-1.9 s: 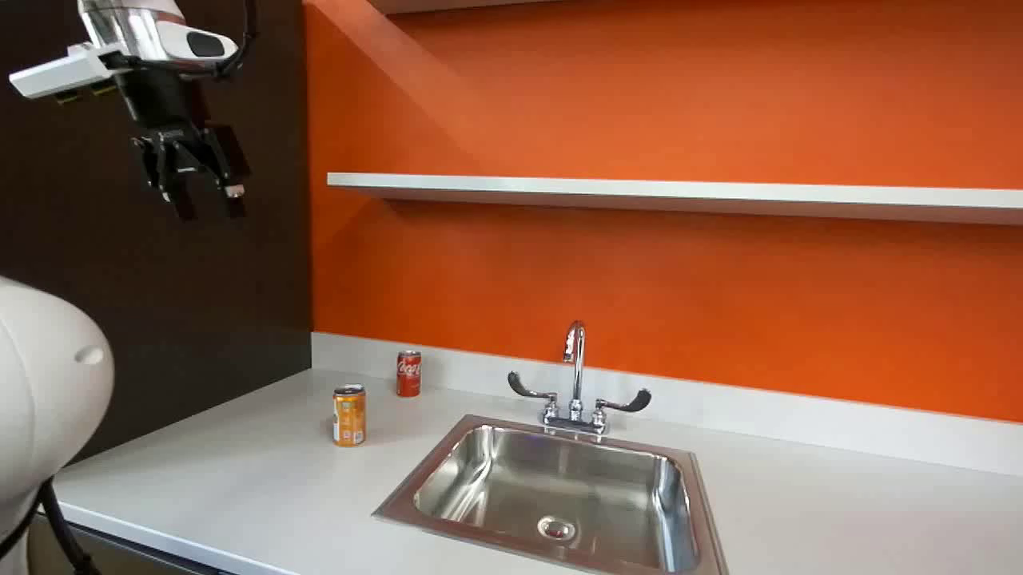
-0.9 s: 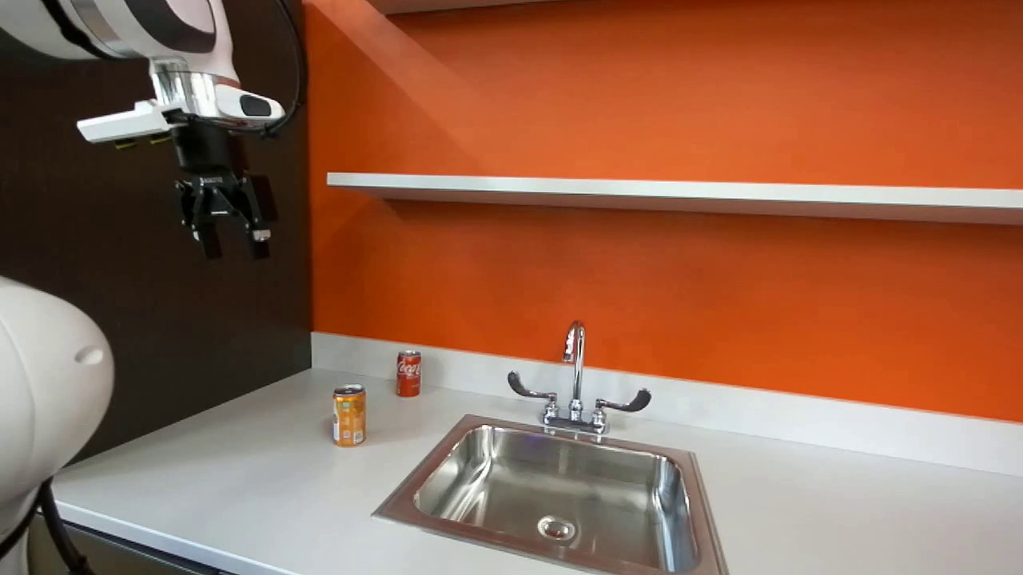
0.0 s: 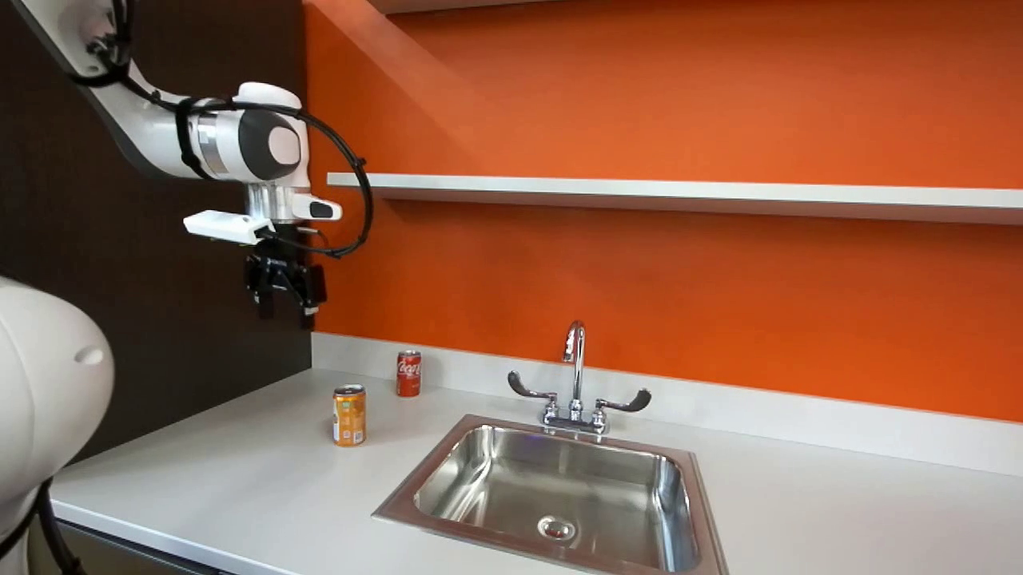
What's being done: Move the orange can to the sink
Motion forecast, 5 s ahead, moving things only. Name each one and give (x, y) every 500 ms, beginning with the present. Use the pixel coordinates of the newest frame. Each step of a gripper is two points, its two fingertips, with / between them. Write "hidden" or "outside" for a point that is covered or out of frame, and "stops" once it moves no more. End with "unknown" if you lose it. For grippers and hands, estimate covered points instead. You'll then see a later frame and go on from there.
orange can: (348, 415) (348, 415) (348, 415) (348, 415) (348, 415) (348, 415) (349, 415) (349, 415) (350, 415) (349, 408) (350, 382)
gripper: (309, 327)/(269, 318) (337, 349)/(300, 340) (359, 366)/(322, 359) (365, 377)/(329, 371) (363, 387)/(328, 380) (363, 397)/(328, 390) (362, 404)/(328, 398) (367, 406)/(334, 399) (363, 410)/(341, 405) (361, 404)/(339, 399) (361, 376)/(340, 371)

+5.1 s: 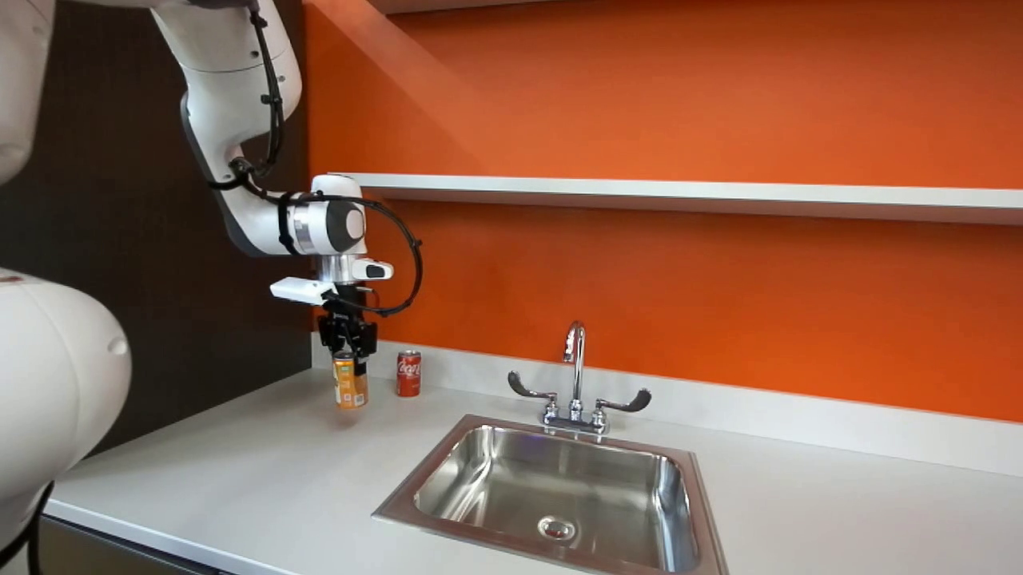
orange can: (350, 379) (370, 380) (401, 400) (420, 420) (425, 433) (425, 434) (435, 433) (465, 439) (481, 464) (485, 478) (486, 487)
gripper: (361, 374)/(340, 369) (379, 373)/(360, 367) (414, 396)/(399, 386) (425, 416)/(414, 401) (430, 433)/(422, 414) (429, 432)/(422, 412) (435, 433)/(429, 415) (468, 438)/(463, 421) (485, 461)/(481, 444) (486, 488)/(484, 470) (488, 497)/(487, 479)

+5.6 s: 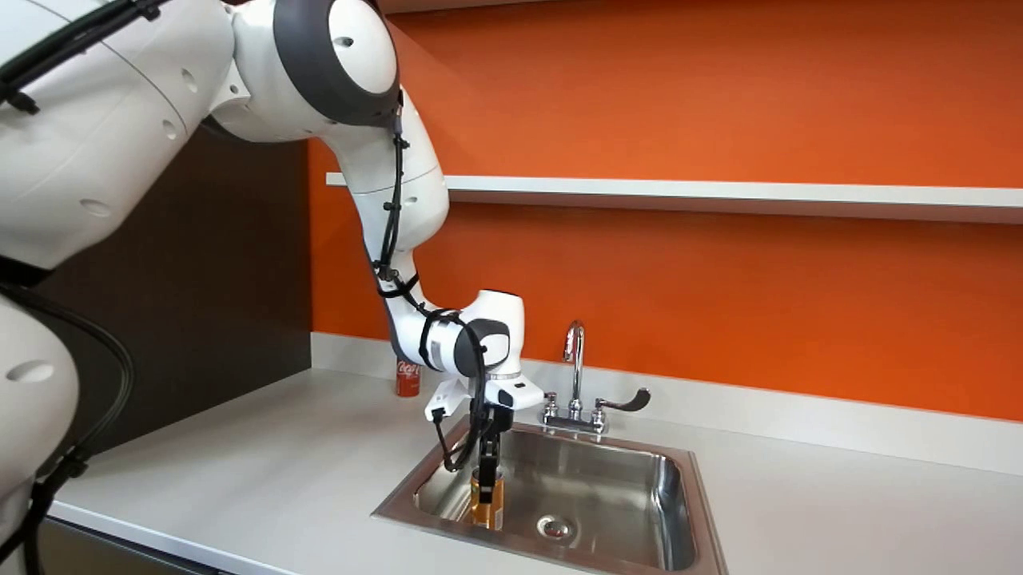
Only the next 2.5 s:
gripper: (487, 503)/(486, 484) (490, 499)/(489, 473) (492, 484)/(489, 460) (482, 464)/(463, 444) (442, 444)/(408, 434) (401, 440)/(351, 438)

